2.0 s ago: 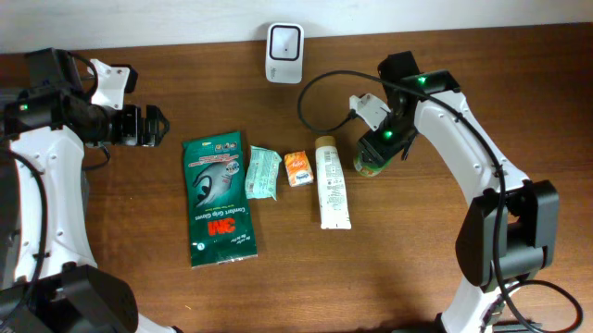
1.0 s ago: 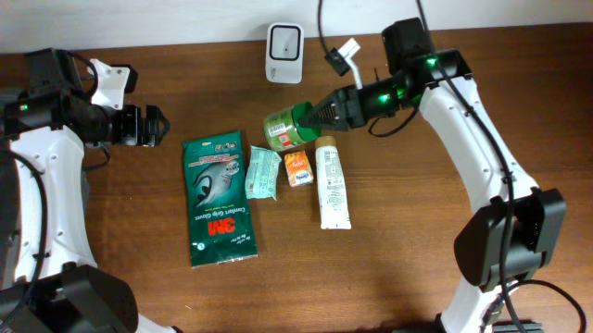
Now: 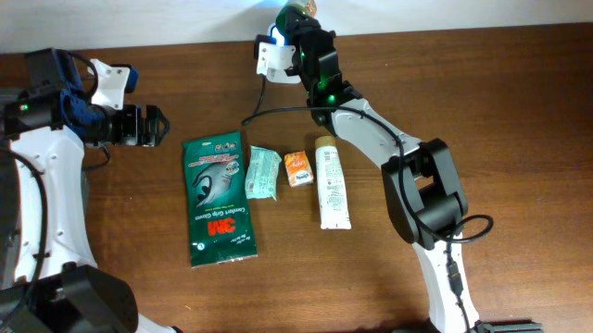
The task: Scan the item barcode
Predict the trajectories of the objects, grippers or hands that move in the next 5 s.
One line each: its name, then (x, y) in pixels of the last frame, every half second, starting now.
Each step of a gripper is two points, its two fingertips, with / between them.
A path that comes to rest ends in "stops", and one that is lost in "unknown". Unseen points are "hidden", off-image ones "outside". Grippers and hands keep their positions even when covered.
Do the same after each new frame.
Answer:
green-lidded jar: (297, 13) (337, 46) (377, 78) (416, 111) (416, 111) (416, 111) (416, 111) (416, 111) hidden (416, 111) (416, 111)
white tube with gold cap: (332, 183) (332, 183) (332, 183) (332, 183) (329, 184) (333, 184) (363, 185) (353, 178) (311, 119) (319, 61) (296, 44)
robot's right gripper: (287, 36)/(289, 14) (370, 47)/(391, 36) (406, 106)/(428, 100) (389, 80)/(426, 76) (345, 173)/(366, 175) (324, 196)/(327, 197) (368, 196)/(368, 196) (358, 204)/(359, 204) (298, 155)/(298, 155) (319, 54)/(319, 54) (308, 48)/(309, 47)

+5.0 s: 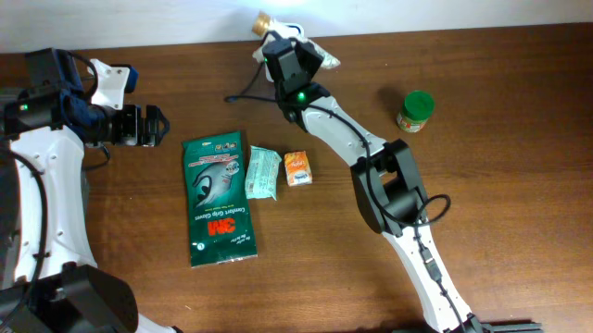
white tube with gold cap: (296, 44) (309, 52) (363, 124) (416, 165) (432, 176) stops
small orange packet: (298, 168) (298, 168) (298, 168) (298, 168) (298, 168) (298, 168) (298, 168) (298, 160) (298, 140) (298, 120) hidden
robot's right gripper: (308, 48)/(309, 47) (319, 56)/(319, 56) (363, 132)/(364, 132) (415, 177)/(415, 177) (420, 184)/(445, 184) (372, 146)/(394, 145) (302, 170)/(318, 171) (302, 177)/(309, 178) (307, 156)/(307, 156) (299, 133)/(299, 133) (338, 114)/(337, 114)

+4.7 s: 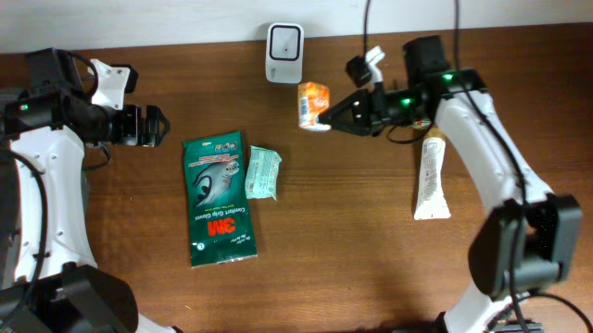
small orange packet: (314, 106) hidden hidden hidden hidden (348, 93) (394, 147) (406, 163) (406, 163) hidden hidden
robot's right gripper: (321, 121)/(321, 121) (327, 121)/(328, 121) (306, 40)/(306, 40) (298, 40)/(298, 40) (295, 56)/(295, 56) (359, 111)/(359, 111) (405, 151)/(425, 152) (304, 125)/(340, 126) (257, 132)/(277, 124) (312, 159)/(334, 155) (311, 130)/(335, 130)

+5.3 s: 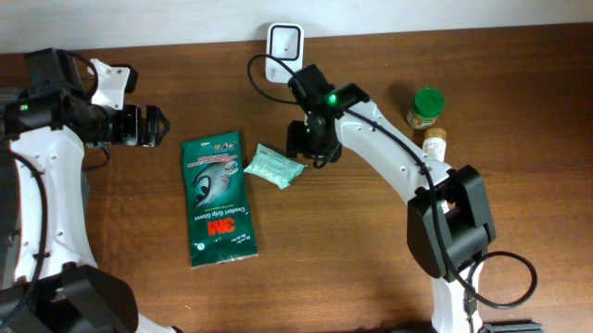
white tube with gold cap: (432, 176) (432, 176) (432, 176) (432, 176) (432, 176) (432, 176) (432, 176) (432, 176) (437, 177) (446, 179) (446, 179)
mint green wipes packet: (274, 166) (290, 154) (307, 140) (329, 129) (317, 39) (306, 20) (303, 25) (352, 84) (401, 139) (432, 169) (432, 169)
robot's right gripper: (291, 154)/(315, 156) (275, 172)/(291, 179) (316, 154)/(316, 154) (344, 135)/(344, 135) (321, 35)/(321, 34) (305, 25)/(305, 25) (305, 27)/(305, 26) (324, 63)/(325, 63) (450, 163)/(452, 164) (445, 134)/(477, 146) (272, 142)/(305, 141)

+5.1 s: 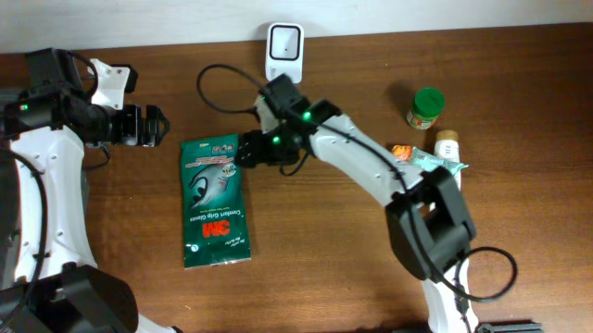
green 3M gloves package: (214, 201) (208, 205) (244, 192) (241, 198) (243, 206) (250, 210) (250, 210) (256, 205) (285, 183) (309, 181) (306, 200)
robot's left gripper: (124, 124)/(169, 126) (124, 124)/(169, 126) (124, 124)/(169, 126) (124, 124)/(169, 126) (124, 124)/(169, 126) (132, 116)/(174, 114) (190, 171)/(190, 171) (215, 184)/(215, 184) (217, 184)/(217, 184) (178, 162)/(197, 154) (175, 163)/(197, 154)
robot's right gripper: (239, 160)/(265, 158) (213, 187)/(232, 187) (268, 171)/(268, 171) (235, 180)/(235, 180) (258, 158)/(261, 157) (279, 165)/(292, 163) (279, 174)/(287, 175) (271, 188)/(284, 189) (268, 197)/(268, 197) (325, 171)/(326, 171) (268, 202)/(288, 191)

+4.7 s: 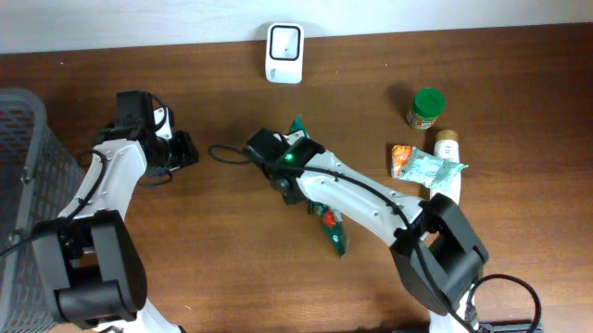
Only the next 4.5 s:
green 3M gloves package: (318, 185) (297, 210) (295, 209) (289, 206) (286, 201) (284, 196) (274, 166) (261, 145) (264, 110) (310, 66)
robot's left gripper: (177, 162)/(197, 155) (183, 163)/(207, 155) (267, 178)/(267, 178) (257, 162)/(257, 162) (244, 166)/(244, 166) (230, 168)/(234, 167) (173, 144)/(211, 132) (145, 148)/(186, 136) stops
robot's right gripper: (311, 182)/(314, 181) (303, 154)/(329, 150) (314, 163)/(337, 160) (310, 179)/(336, 177) (277, 198)/(291, 199) (291, 188)/(291, 188) (286, 153)/(287, 153) (278, 135)/(278, 135) (286, 101)/(286, 101) (321, 45)/(321, 45)

